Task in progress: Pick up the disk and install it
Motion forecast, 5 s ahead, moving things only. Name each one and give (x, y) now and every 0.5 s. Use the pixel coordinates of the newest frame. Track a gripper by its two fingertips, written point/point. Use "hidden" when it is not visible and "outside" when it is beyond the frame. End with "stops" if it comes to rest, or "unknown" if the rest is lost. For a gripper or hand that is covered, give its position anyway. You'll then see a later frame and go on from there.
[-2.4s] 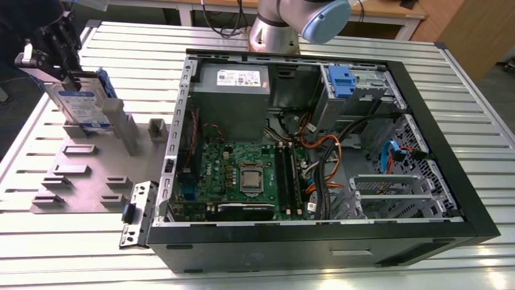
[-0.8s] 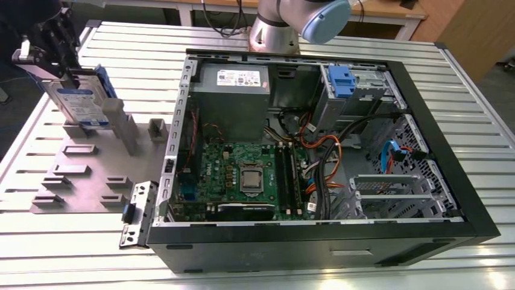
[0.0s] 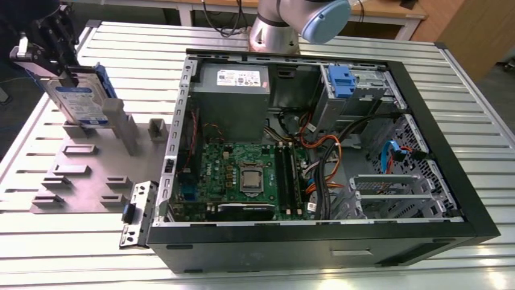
gripper: (79, 76)/(74, 86) (79, 76)/(74, 86) (78, 75)/(73, 85) (78, 73)/(72, 83) (77, 72)/(71, 82) (76, 71)/(71, 81) (76, 71)/(71, 81) (76, 70)/(70, 80) (75, 68)/(69, 78) stops

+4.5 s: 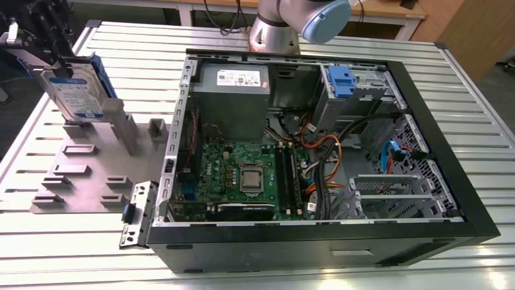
hard disk in blue caddy: (76, 91) (76, 90) (75, 89) (75, 88) (74, 87) (73, 86) (73, 85) stops
gripper: (74, 67)/(69, 77) (74, 66)/(68, 76) (74, 66)/(68, 76) (73, 65)/(67, 75) (72, 63)/(66, 73) (71, 61)/(65, 71) (70, 59)/(64, 69) stops

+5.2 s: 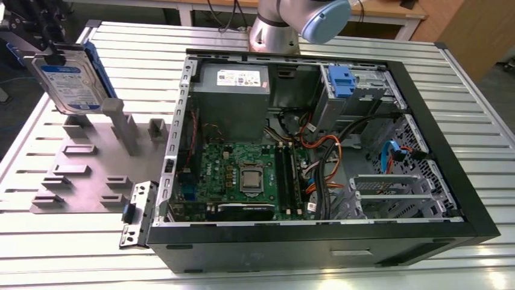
hard disk in blue caddy: (71, 81) (69, 78) (68, 76) (68, 75) (68, 75) (67, 72) (67, 72) (66, 71) (65, 69) (64, 67) (62, 64)
gripper: (68, 55)/(62, 65) (66, 52)/(60, 62) (65, 50)/(58, 60) (64, 48)/(57, 58) (64, 48)/(57, 58) (63, 46)/(56, 56) (63, 46)/(56, 56) (62, 45)/(56, 55) (60, 41)/(53, 51) (57, 35)/(50, 45) (55, 32)/(48, 42)

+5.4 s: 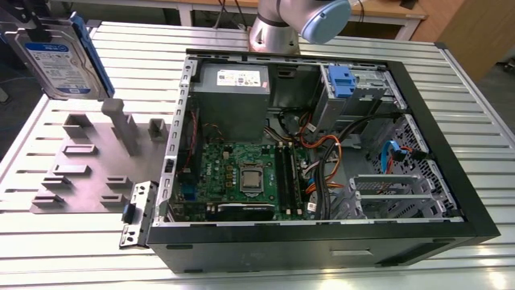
hard disk in blue caddy: (61, 62) (59, 57) (56, 52) (53, 47) (50, 41) (47, 34) (43, 27) (41, 22) (44, 22) (46, 22) (49, 22)
gripper: (55, 32)/(48, 42) (54, 31)/(47, 41) (50, 24)/(43, 34) (45, 14)/(37, 24) (38, 2)/(29, 12) outside outside outside outside outside outside

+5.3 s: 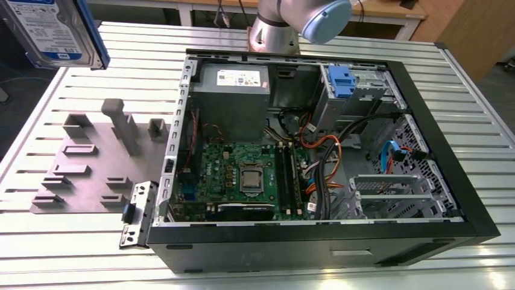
hard disk in blue caddy: (51, 23) (53, 23) (54, 23) (55, 23) (55, 23) (58, 23) (62, 23) (67, 23) (72, 23) (77, 23) (82, 23)

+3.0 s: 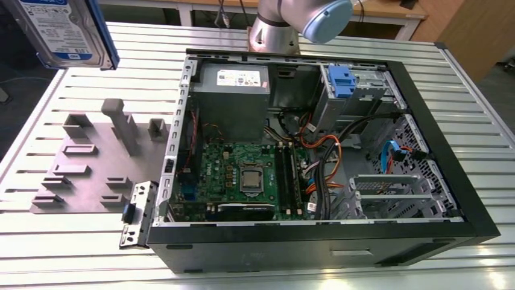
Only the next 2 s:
hard disk in blue caddy: (62, 23) (67, 23) (72, 23) (77, 23) (82, 23)

